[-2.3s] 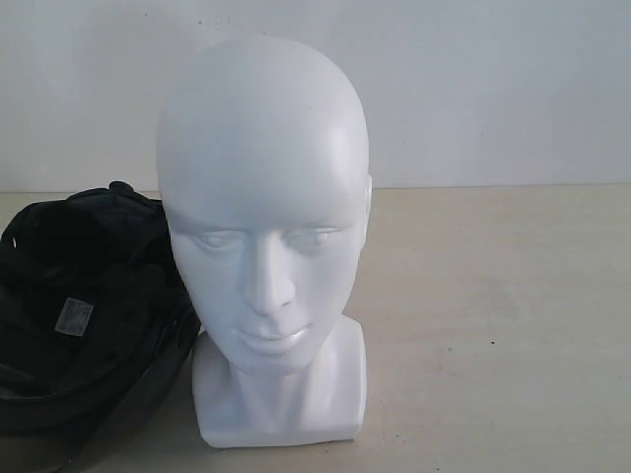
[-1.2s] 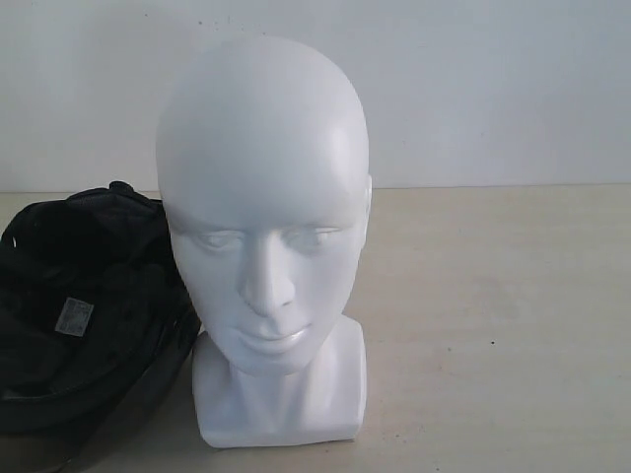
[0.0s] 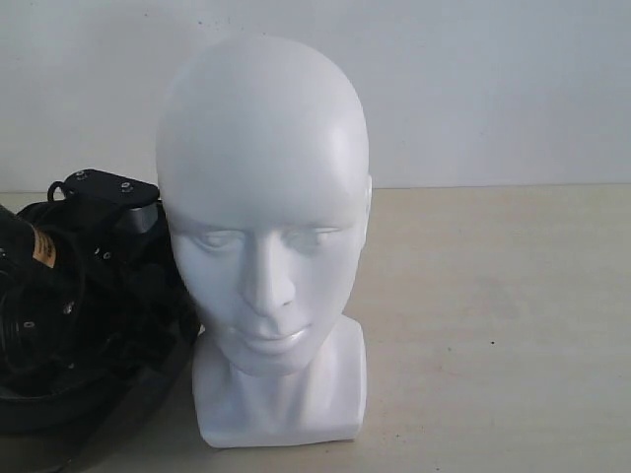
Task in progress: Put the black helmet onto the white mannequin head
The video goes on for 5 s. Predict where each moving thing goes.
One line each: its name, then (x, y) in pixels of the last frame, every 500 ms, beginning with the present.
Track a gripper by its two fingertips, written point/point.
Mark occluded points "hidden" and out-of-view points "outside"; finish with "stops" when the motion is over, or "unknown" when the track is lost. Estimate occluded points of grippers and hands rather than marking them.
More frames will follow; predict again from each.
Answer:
black helmet with tinted visor: (84, 323) (84, 323) (84, 323) (84, 323) (84, 323) (64, 334) (39, 347) (30, 287) (24, 208) (19, 129) (7, 47)
left gripper: (179, 333)/(143, 291) (187, 333)/(150, 294) (187, 333)/(151, 296) (185, 337)/(156, 305) (179, 331)/(166, 315) (149, 322)/(139, 311) (114, 312)/(104, 302) outside outside outside outside

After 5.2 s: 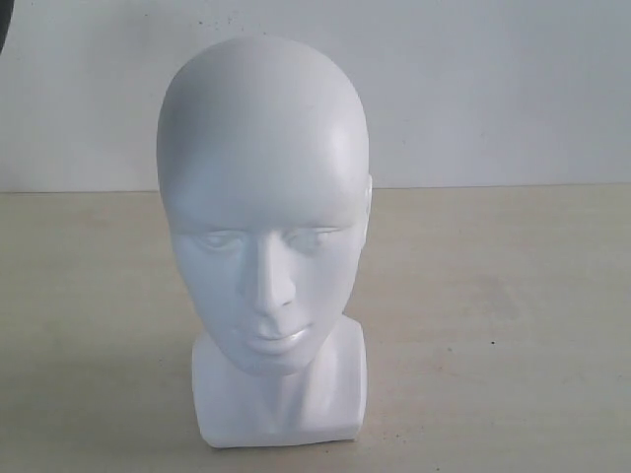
black helmet with tinted visor: (3, 18) hidden hidden hidden hidden hidden (143, 20) (261, 15) (363, 15) (367, 16) (386, 20)

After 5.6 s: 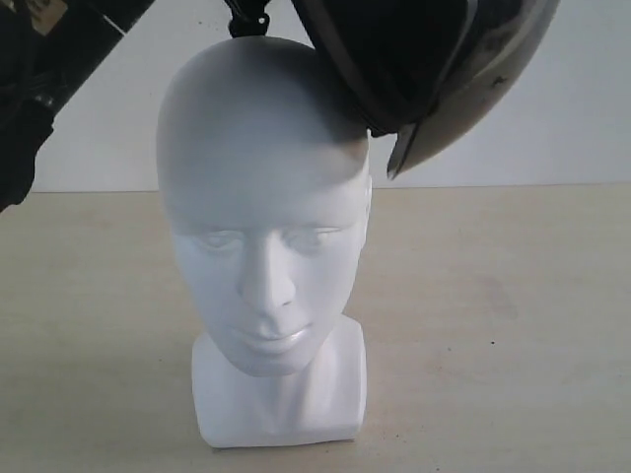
black helmet with tinted visor: (409, 25) (375, 15) (365, 34) (345, 44) (311, 54) (304, 57) (276, 71) (268, 81) (280, 86) (291, 91) (291, 93)
left gripper: outside outside outside outside (133, 5)/(143, 15) (128, 8)/(138, 18) (107, 32)/(116, 43) (95, 41)/(104, 53) (71, 48)/(89, 68) (47, 54)/(74, 84) (43, 66)/(70, 96)

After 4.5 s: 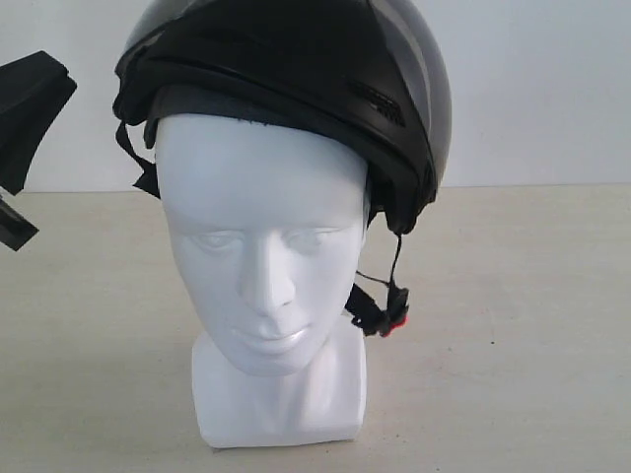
right gripper: outside outside outside outside outside outside (561, 209)/(563, 229) (465, 161)/(463, 180) (428, 116)/(426, 134) (415, 54)/(413, 70) (402, 4)/(400, 18)

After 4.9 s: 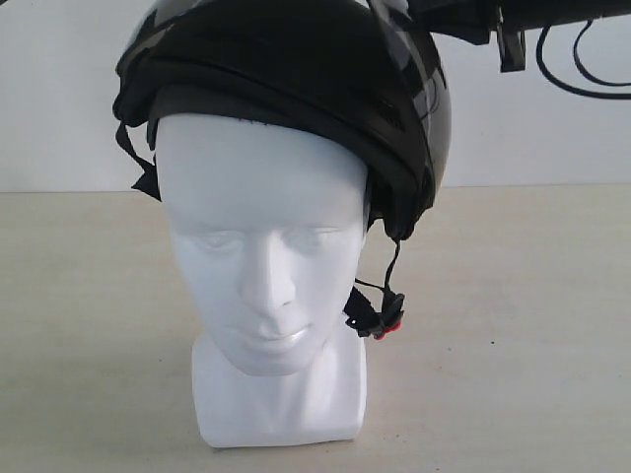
black helmet with tinted visor: (291, 93) (290, 94) (290, 95) (287, 101) (284, 106) (281, 113) stops
right gripper: (404, 5)/(402, 20) (393, 3)/(392, 13) (382, 0)/(382, 5) (350, 0)/(350, 5) (331, 0)/(331, 5) (315, 0)/(315, 5) outside outside outside (367, 10)/(367, 28) (367, 10)/(367, 28)

